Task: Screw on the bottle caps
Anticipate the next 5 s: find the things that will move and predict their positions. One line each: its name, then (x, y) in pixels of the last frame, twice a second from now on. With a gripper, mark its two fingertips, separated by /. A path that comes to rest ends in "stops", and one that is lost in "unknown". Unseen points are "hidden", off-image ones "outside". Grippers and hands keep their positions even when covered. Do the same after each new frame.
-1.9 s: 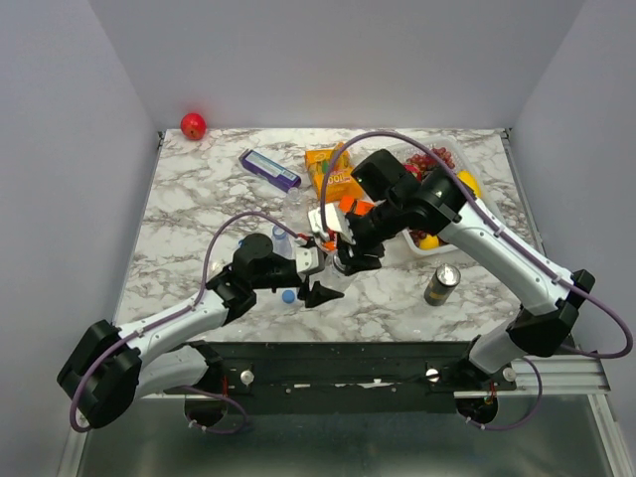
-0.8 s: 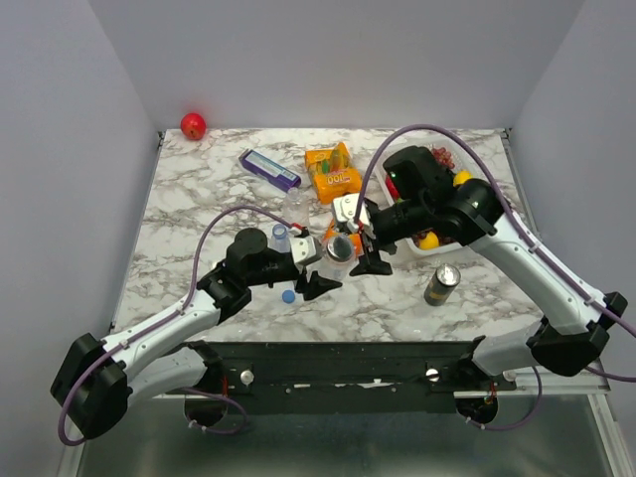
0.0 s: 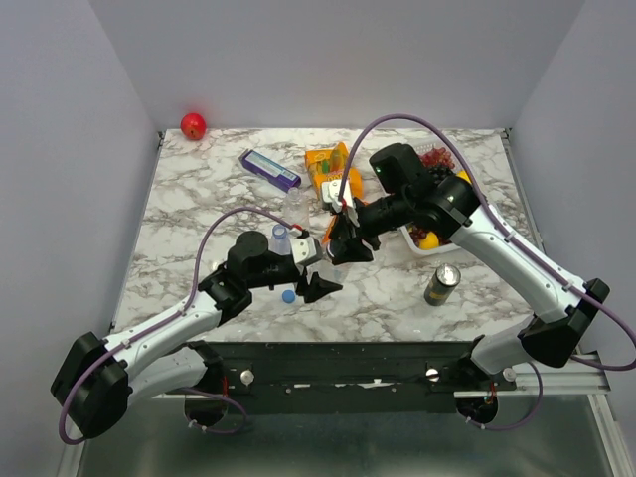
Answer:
clear jar with silver lid: (334, 262) (335, 259) (336, 256) (336, 255) (331, 249) (329, 245) (331, 247) (396, 207) (502, 244) (507, 266) (498, 264)
robot's left gripper: (335, 256)/(343, 284) (331, 253)/(343, 279) (331, 252)/(343, 277) (330, 251)/(344, 275) (330, 247)/(345, 271) (331, 244)/(346, 268) (332, 246)/(346, 270) (329, 242)/(347, 272) (331, 241)/(349, 271) (331, 234)/(350, 264) (333, 230)/(353, 260)
robot's right gripper: (332, 261)/(329, 239) (327, 253)/(329, 233) (327, 249)/(332, 231) (327, 247)/(333, 229) (332, 255)/(343, 230) (329, 250)/(341, 225) (319, 252)/(332, 227) (365, 216)/(381, 195) (510, 223)/(540, 216) (489, 258)/(515, 251) (483, 255)/(508, 248)

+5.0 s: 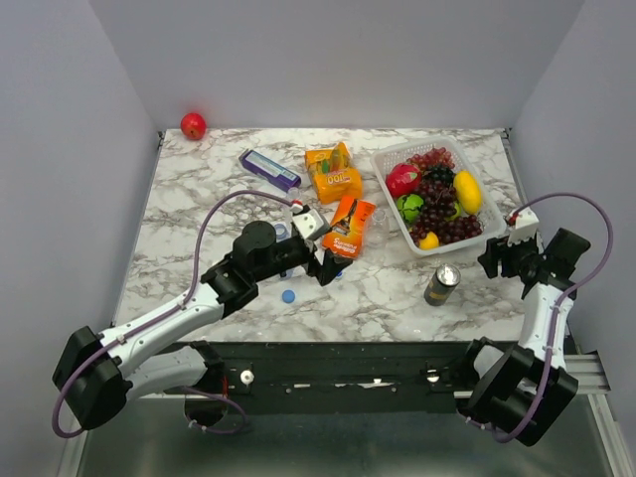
wide clear plastic bottle: (377, 230) (377, 230) (377, 230) (377, 230) (377, 230) (377, 230) (373, 236) (370, 244) (367, 250) (363, 250) (339, 228)
robot's left gripper: (334, 230)/(353, 260) (336, 228)/(355, 257) (337, 226)/(356, 256) (340, 225)/(358, 256) (333, 205)/(352, 240) (314, 205)/(333, 239) (314, 209)/(333, 242) (345, 247)/(356, 281) (352, 243)/(366, 275) (360, 250)/(371, 281) (346, 243)/(351, 258)
robot's right gripper: (482, 257)/(507, 250) (481, 258)/(508, 250) (481, 263)/(513, 257) (511, 229)/(550, 221) (411, 223)/(430, 190) (378, 224)/(392, 194) (372, 215)/(378, 202) (381, 210)/(384, 202) (374, 224)/(375, 217) (367, 223)/(368, 216) (371, 209)/(379, 183)

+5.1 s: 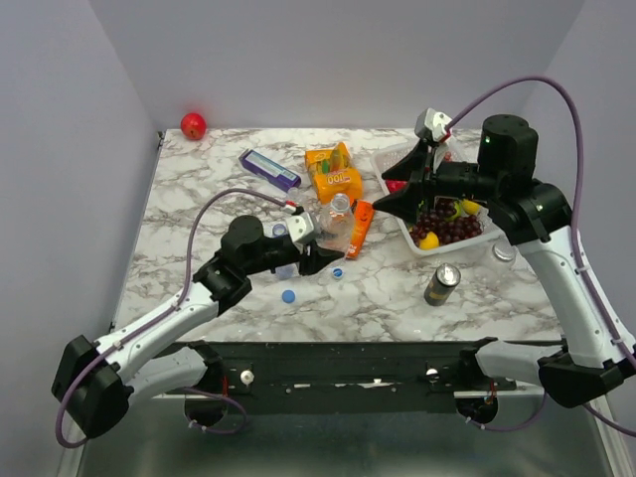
wide clear plastic bottle: (335, 225) (300, 201) (265, 178) (244, 164) (259, 171) (307, 220) (345, 277) stops
blue and white bottle cap: (338, 273) hidden hidden hidden hidden hidden (380, 240) (368, 252) (365, 246) (359, 260) (360, 258)
robot's left gripper: (339, 238)/(345, 253) (285, 185)/(297, 198) (255, 175)/(269, 185) (250, 174)/(265, 183) (254, 178)/(267, 187) (328, 228)/(334, 246) (349, 291)/(350, 308) (351, 290)/(352, 306) (350, 292)/(351, 308) (349, 290)/(351, 306) (348, 287)/(350, 302)
robot's right gripper: (372, 203)/(381, 176) (348, 276)/(347, 254) (339, 280)/(334, 259) (337, 285)/(332, 268) (338, 279)/(335, 270) (359, 233)/(360, 220) (377, 259)/(376, 246) (367, 261)/(364, 248) (365, 255)/(361, 241) (358, 269)/(352, 256) (360, 267)/(355, 254)

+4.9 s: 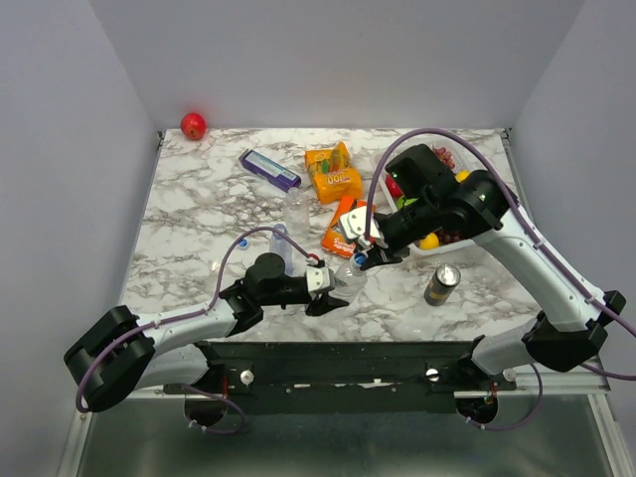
wide clear plastic bottle: (347, 281) (346, 279) (342, 276) (340, 275) (338, 272) (337, 273) (334, 273) (333, 274) (332, 274) (332, 274) (337, 275)
blue and white bottle cap: (360, 258) (360, 257) (356, 255) (353, 254) (349, 250) hidden hidden hidden hidden hidden (350, 253)
robot's left gripper: (348, 287)/(350, 303) (346, 284)/(349, 300) (343, 277)/(348, 292) (338, 280)/(343, 294) (338, 280)/(343, 294) (335, 277)/(340, 292) (328, 279)/(334, 294) (328, 277)/(333, 292) (327, 276)/(333, 290) (331, 270)/(337, 285) (339, 283)/(344, 297)
robot's right gripper: (360, 267)/(354, 254) (360, 267)/(354, 254) (356, 263)/(351, 250) (354, 264)/(351, 252) (352, 261)/(351, 248) (349, 260)/(347, 248) (347, 271)/(345, 259) (350, 272)/(348, 260) (351, 274)/(349, 258) (353, 285)/(352, 249) (384, 271)/(386, 231)

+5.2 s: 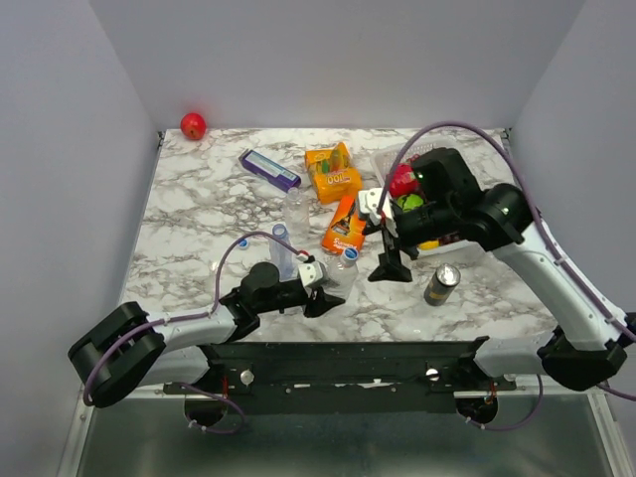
wide clear plastic bottle: (340, 275) (340, 272) (340, 268) (339, 265) (339, 262) (339, 258) (338, 247) (342, 259) stops
blue and white bottle cap: (350, 253) (350, 249) (348, 244) (346, 239) (348, 237) (349, 232) (342, 220) (351, 234) (351, 231) hidden (362, 240)
robot's left gripper: (341, 286)/(346, 300) (345, 284)/(350, 298) (344, 282)/(349, 295) (343, 276)/(349, 289) (346, 276)/(351, 289) (346, 272)/(351, 286) (343, 264)/(349, 277) (346, 276)/(351, 289) (343, 273)/(347, 286) stops
robot's right gripper: (368, 276)/(363, 234) (350, 280)/(342, 240) (353, 281)/(344, 242) (379, 295)/(373, 256) (345, 256)/(341, 217) (355, 275)/(345, 236) (379, 283)/(377, 244) (347, 253)/(342, 212) (350, 271)/(340, 231) (349, 266)/(344, 227) (357, 242)/(358, 201)

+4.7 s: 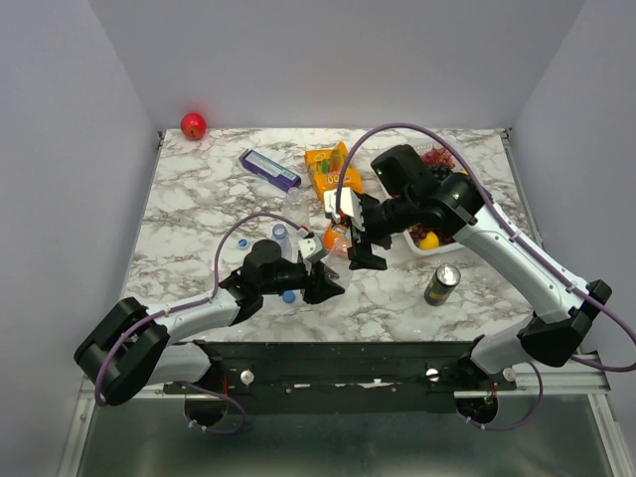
wide clear plastic bottle: (339, 257) (346, 261) (346, 263) (346, 261) (348, 254) (355, 251) (357, 253) (357, 253) (356, 245) (366, 236) (380, 226)
robot's left gripper: (340, 276)/(345, 288) (341, 275)/(344, 289) (341, 274)/(344, 288) (342, 270)/(344, 285) (342, 273)/(348, 286) (350, 268)/(355, 282) (353, 269)/(358, 283) (353, 270)/(358, 284) (348, 262)/(356, 273) (347, 239)/(364, 268) (317, 200)/(338, 230)
robot's right gripper: (351, 265)/(347, 226) (372, 248)/(365, 205) (373, 259)/(359, 228) (363, 254)/(357, 243) (357, 241)/(360, 235) (376, 247)/(373, 217) (365, 246)/(363, 222) (361, 237)/(361, 227) (359, 221)/(365, 214) (379, 217)/(384, 207) (383, 211)/(389, 201)

